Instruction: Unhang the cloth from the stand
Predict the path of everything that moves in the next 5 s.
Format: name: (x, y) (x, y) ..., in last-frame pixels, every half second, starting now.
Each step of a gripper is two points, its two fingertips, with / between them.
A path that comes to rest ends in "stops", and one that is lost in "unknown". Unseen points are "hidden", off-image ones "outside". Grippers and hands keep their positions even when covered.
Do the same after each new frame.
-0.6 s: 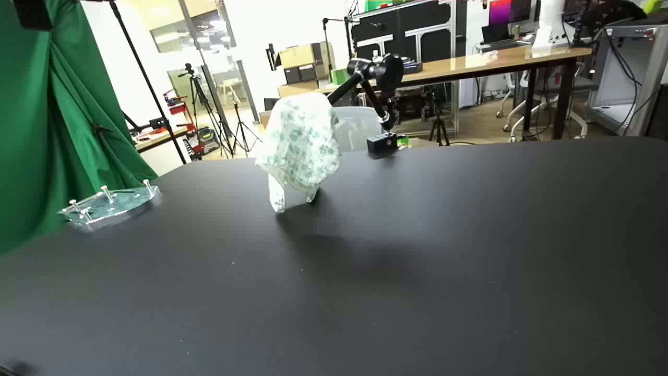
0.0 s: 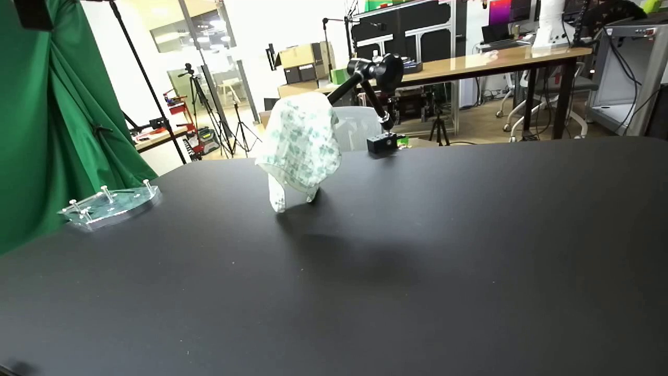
white cloth with green floral print: (300, 149) (300, 149) (300, 149) (300, 149) (300, 149) (300, 149) (300, 149) (296, 150) (294, 149) (296, 151) (265, 152)
black robot gripper: (38, 28)/(94, 0) (110, 31)/(154, 5) (183, 33)/(215, 10) (248, 33)/(271, 14) (262, 39)/(284, 23) (296, 72)/(321, 66) (294, 92)/(317, 91) (302, 102)/(313, 105) (304, 106)/(307, 107) (291, 102)/(294, 102) (239, 87)/(242, 87)

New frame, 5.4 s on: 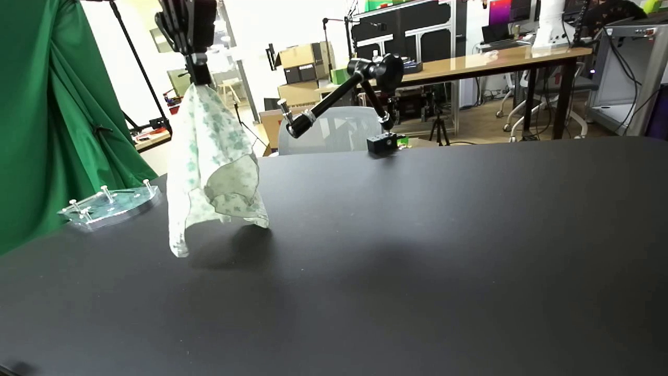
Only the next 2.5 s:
white cloth with green floral print: (213, 169) (246, 178) (278, 210) (292, 229) stops
black robot gripper: (199, 85)/(205, 85) (234, 102)/(239, 102) (288, 136)/(292, 136) (283, 141)/(302, 141) (236, 129)/(273, 121) (191, 119)/(237, 99)

